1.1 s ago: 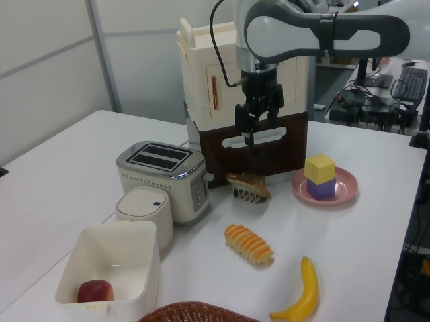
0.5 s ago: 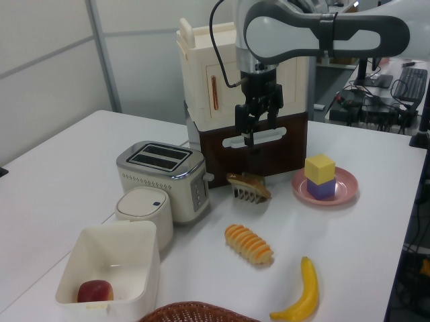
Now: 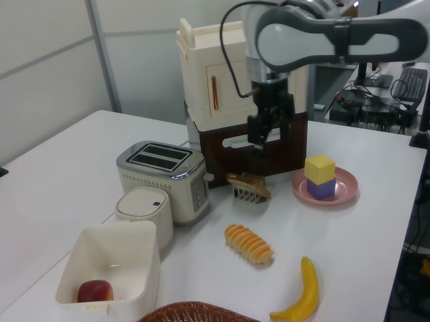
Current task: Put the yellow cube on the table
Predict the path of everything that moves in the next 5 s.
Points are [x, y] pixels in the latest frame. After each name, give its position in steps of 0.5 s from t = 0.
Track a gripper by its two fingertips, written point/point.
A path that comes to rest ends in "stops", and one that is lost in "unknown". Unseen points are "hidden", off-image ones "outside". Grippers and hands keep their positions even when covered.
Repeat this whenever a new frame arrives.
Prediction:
yellow cube: [320, 169] [320, 169] [320, 169] [320, 169] [320, 169] [320, 169] [320, 169] [320, 169] [320, 169] [318, 170] [312, 165]
gripper: [283, 138]/[263, 155] [297, 153]/[275, 169] [303, 170]/[281, 186] [304, 164]/[280, 177] [335, 149]/[308, 156] [343, 144]/[316, 150] [338, 147]/[313, 155] [333, 149]/[308, 157] [329, 158]/[304, 167] [324, 162]/[308, 169] [319, 156]/[304, 162]

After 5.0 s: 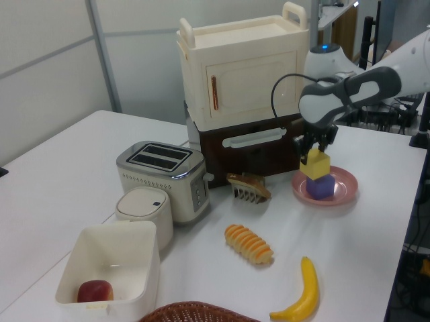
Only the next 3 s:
yellow cube: [314, 164] [284, 172] [280, 182] [281, 209] stops
gripper: [320, 157]/[306, 163] [291, 160]/[277, 167] [283, 175]/[269, 182] [289, 169]/[265, 182] [301, 164]/[276, 176] [339, 150]/[312, 159] [319, 114]/[291, 125]

